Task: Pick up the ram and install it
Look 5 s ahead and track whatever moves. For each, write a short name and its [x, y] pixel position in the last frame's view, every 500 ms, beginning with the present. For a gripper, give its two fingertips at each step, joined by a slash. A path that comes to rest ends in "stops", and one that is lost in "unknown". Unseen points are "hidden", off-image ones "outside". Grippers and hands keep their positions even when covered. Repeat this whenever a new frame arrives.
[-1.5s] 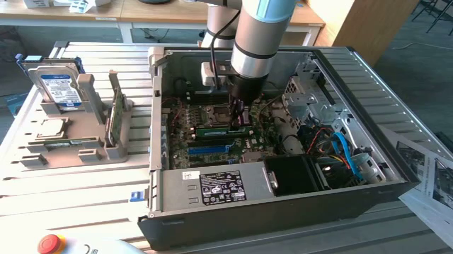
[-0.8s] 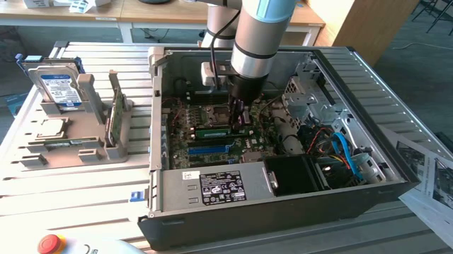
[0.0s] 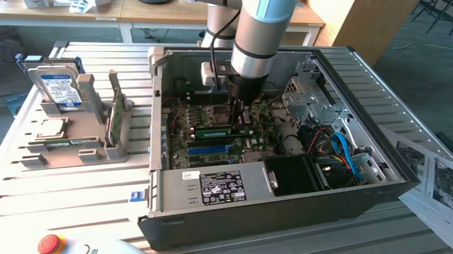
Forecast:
gripper: [231, 125]/[233, 134] [231, 125]/[233, 134] [231, 125]/[233, 134] [231, 124]/[233, 133] [232, 121]/[234, 130] [233, 118]/[235, 127] [233, 115]/[235, 124] [234, 112]/[236, 121] [234, 108]/[237, 117] [235, 105]/[238, 114] [236, 100]/[238, 109]

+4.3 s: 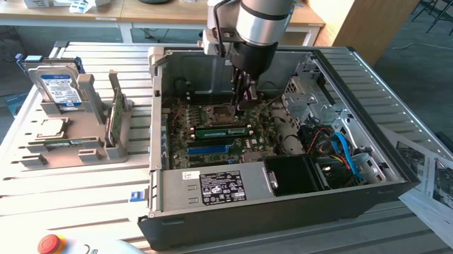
gripper: [235, 106]/[237, 115] [236, 102]/[238, 111] [237, 97]/[239, 106] [238, 93]/[240, 102] [238, 89]/[241, 99] [239, 88]/[241, 97] [239, 87]/[241, 96] [239, 86]/[242, 95] [239, 86]/[242, 95] [240, 89]/[241, 92] [240, 90]/[240, 91]

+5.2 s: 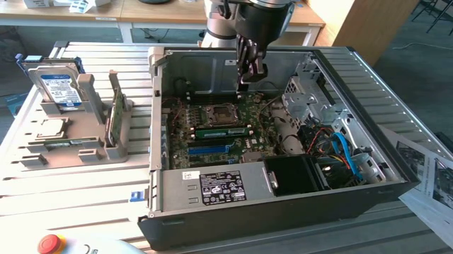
gripper: [240, 90]/[240, 90] [240, 90]/[240, 90] [240, 90]/[240, 90] [242, 90]/[242, 90] [247, 90]/[247, 90] [251, 90]/[251, 91] [256, 91]/[256, 91] [261, 91]/[261, 91] [265, 91]/[265, 91] stops

